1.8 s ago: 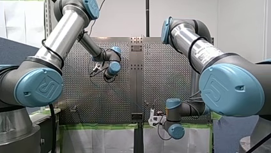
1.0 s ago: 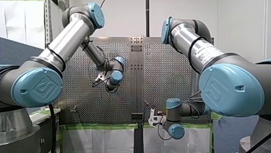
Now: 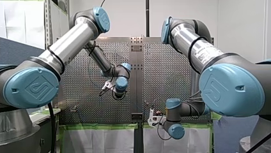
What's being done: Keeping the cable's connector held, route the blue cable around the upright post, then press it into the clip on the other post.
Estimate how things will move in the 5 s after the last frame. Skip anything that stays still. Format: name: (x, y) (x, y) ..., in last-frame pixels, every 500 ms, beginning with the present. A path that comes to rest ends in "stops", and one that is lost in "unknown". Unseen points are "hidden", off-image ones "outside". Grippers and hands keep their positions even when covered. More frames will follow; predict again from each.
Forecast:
blue cable: (112, 93) (112, 95) (112, 96) stops
robot's left gripper: (120, 95) (124, 100) (127, 105) (133, 110) (137, 111) (138, 114) (141, 115) (137, 114) (137, 114) (137, 114) (138, 106)

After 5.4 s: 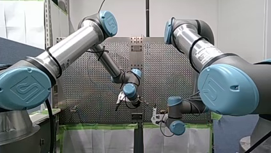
robot's right gripper: (164, 115) (164, 113) (163, 109) (165, 107) (167, 107) (171, 106) (171, 105) (171, 105) (171, 102) (173, 101) (174, 100)

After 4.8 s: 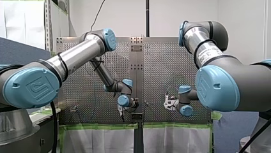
robot's left gripper: (138, 104) (140, 104) (139, 106) (140, 105) (142, 105) (143, 104) (144, 106) (145, 106) (146, 102) (144, 93) (140, 84)

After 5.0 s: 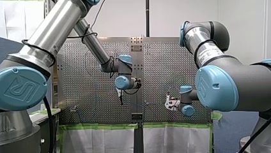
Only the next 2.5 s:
robot's left gripper: (140, 84) (135, 80) (128, 76) (122, 74) stops

